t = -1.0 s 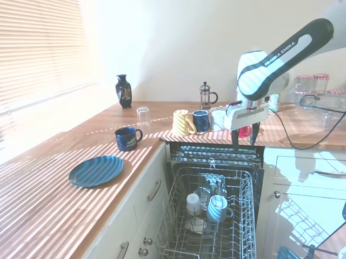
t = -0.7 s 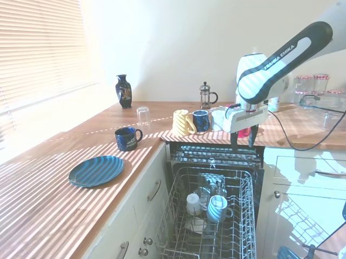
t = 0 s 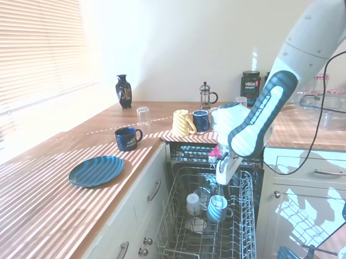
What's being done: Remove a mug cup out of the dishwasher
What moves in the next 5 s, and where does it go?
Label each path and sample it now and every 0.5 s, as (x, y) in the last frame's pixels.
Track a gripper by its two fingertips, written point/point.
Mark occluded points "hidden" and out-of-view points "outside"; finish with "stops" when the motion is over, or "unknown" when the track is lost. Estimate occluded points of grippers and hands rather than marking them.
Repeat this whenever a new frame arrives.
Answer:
light blue mug: (218, 209) (218, 209) (218, 209) (217, 208) (216, 207) (215, 207) (214, 206) (213, 194) (213, 166) (213, 138) (214, 125)
gripper: (235, 185)/(228, 197) (231, 197)/(227, 211) (229, 204)/(224, 218) (228, 205)/(223, 219) (225, 212)/(221, 221) (225, 213)/(223, 218) (224, 216)/(223, 217) (221, 206)/(221, 206) (217, 176)/(217, 177) (221, 146)/(220, 146) (221, 132)/(221, 133)

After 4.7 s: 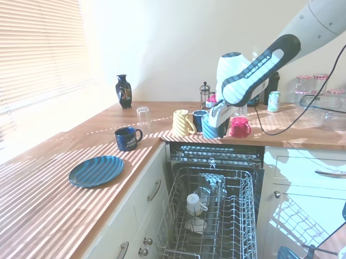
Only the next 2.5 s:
gripper: (222, 136)/(222, 136) (222, 131)/(222, 132) (224, 136)/(224, 136) (224, 133)/(223, 134) (224, 134)/(224, 134) (230, 125)/(224, 129)

